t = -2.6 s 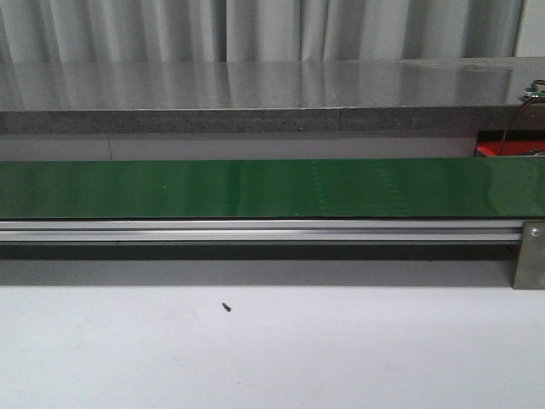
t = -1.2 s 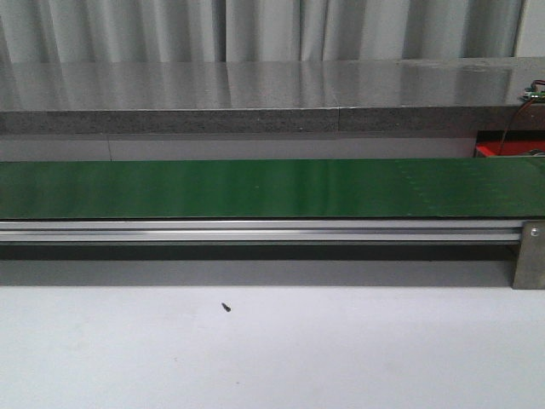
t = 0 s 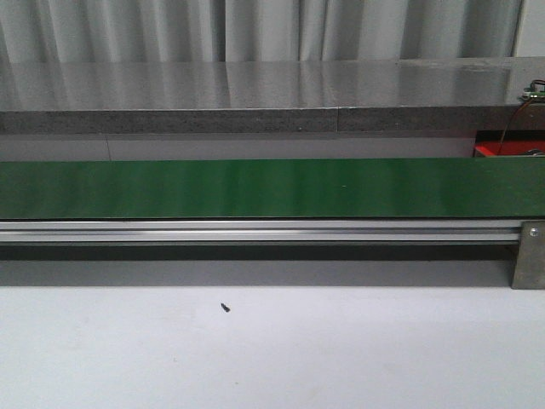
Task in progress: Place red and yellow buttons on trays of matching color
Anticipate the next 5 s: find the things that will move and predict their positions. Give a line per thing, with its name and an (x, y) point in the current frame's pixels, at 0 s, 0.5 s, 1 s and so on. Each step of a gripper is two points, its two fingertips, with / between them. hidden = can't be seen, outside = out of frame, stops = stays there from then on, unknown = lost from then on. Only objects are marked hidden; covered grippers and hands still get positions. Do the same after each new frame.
red push button with yellow tab: hidden hidden (13, 162) (44, 160) (83, 160) (121, 160) (159, 159) (195, 159) (232, 158) (268, 158) (306, 158)

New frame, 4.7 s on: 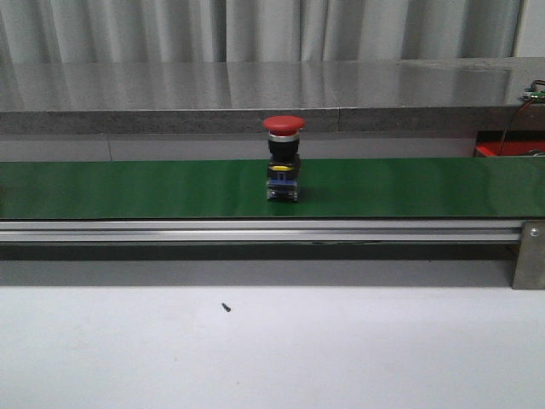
red push button with yellow tab: (284, 158) (321, 158) (360, 158) (400, 157) (439, 157) (467, 157) (527, 86) (543, 77) (543, 110) (542, 148) (542, 155)
red push button: hidden (9, 160) (34, 160) (69, 159) (106, 158) (141, 158) (179, 158) (216, 158) (254, 157) (292, 157) (328, 156)
robot's right gripper: outside outside outside (534, 55)/outside (458, 120)/(500, 122) (456, 147)/(483, 147) (507, 63)/(535, 64) outside (527, 114)/outside (526, 143)/outside (524, 124)/outside

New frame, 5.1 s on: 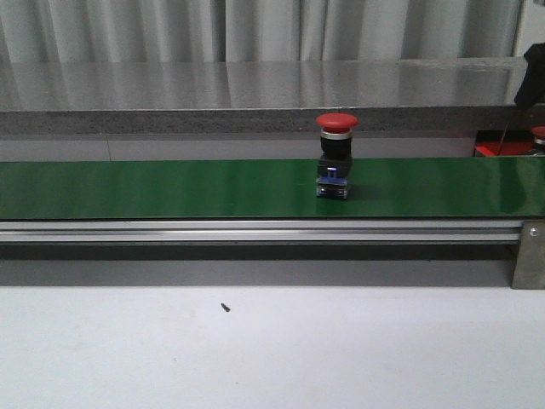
red push button: (336, 156) (373, 156) (416, 155) (456, 155) (496, 155) (506, 156) hidden hidden hidden hidden hidden
robot's right gripper: (527, 103)/outside (541, 29)/outside outside (523, 133)/outside (490, 152)/(529, 146) (493, 159)/(519, 155) outside outside outside outside outside

